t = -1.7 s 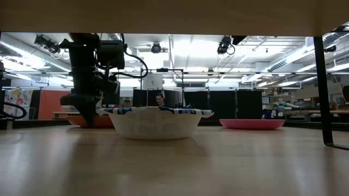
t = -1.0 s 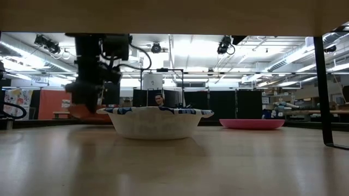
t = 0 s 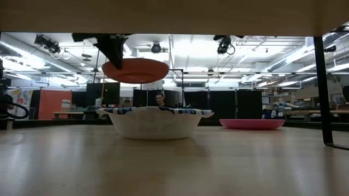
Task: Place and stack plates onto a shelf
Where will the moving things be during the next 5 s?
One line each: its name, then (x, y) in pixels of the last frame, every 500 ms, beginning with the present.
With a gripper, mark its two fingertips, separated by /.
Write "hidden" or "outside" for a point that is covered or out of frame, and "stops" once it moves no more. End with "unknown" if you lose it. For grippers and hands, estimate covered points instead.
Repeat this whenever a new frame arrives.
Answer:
orange plate: (135, 71) (138, 63) (140, 56) (144, 52) (147, 50) (149, 49) (152, 46) (155, 45) (159, 46) (161, 42) (163, 27)
left gripper: (119, 69)/(121, 64) (119, 64)/(121, 59) (119, 58)/(121, 53) (121, 55)/(123, 50) (124, 54)/(126, 49) (125, 52)/(127, 45) (128, 51)/(129, 38) (128, 46)/(127, 29) outside outside outside
right gripper: (213, 39)/(212, 26) (198, 46)/(196, 33) (182, 53)/(179, 41) (177, 57)/(174, 44) (177, 57)/(176, 46) (177, 56)/(176, 51) (179, 56)/(178, 52) (180, 56)/(179, 52) (183, 58)/(182, 54) (181, 55)/(181, 50) (178, 40)/(177, 36)

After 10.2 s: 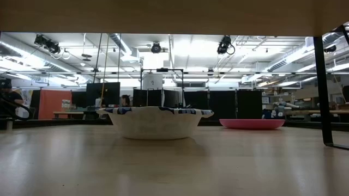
left gripper: outside outside outside outside (125, 52)/(129, 45) (125, 77)/(130, 71) (121, 105)/(130, 99) (116, 122)/(127, 115) (115, 128)/(125, 122) (118, 126)/(122, 120) (123, 112)/(127, 107)

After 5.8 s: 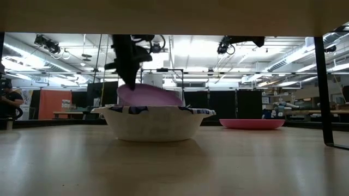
purple plate: (149, 97) (151, 73) hidden hidden hidden hidden hidden hidden hidden hidden hidden
left gripper: (133, 90)/(134, 86) (135, 66)/(136, 62) outside outside outside outside outside outside outside outside outside

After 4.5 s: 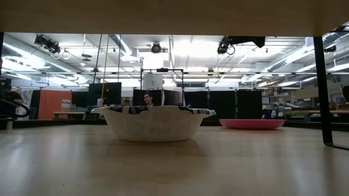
left gripper: outside outside outside outside outside outside outside (161, 43)/(162, 35) (164, 51)/(166, 44) (160, 76)/(162, 69) (158, 99)/(160, 92)

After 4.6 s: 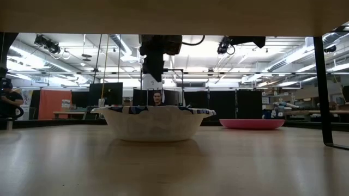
white bowl with blue patterned rim: (154, 123) (154, 123) (153, 121) (153, 121) (161, 121) (181, 116) (201, 111) (211, 101) (222, 90) (227, 85) (228, 86)
left gripper: (159, 82)/(161, 75) (158, 103)/(160, 96) (150, 116)/(153, 109) (144, 124)/(147, 117) (151, 123)/(154, 117) (165, 117)/(168, 113) (179, 112)/(183, 108) (188, 104)/(192, 100) (197, 95)/(201, 92) (203, 91)/(207, 87) (204, 90)/(208, 86)
right gripper: (221, 46)/(220, 41) (221, 46)/(220, 41) (221, 46)/(220, 41) (221, 46)/(220, 41) (222, 48)/(221, 43) (225, 52)/(223, 47) (228, 57)/(226, 51) (227, 63)/(223, 56) (225, 68)/(220, 60) (223, 71)/(218, 62) (225, 71)/(221, 63)

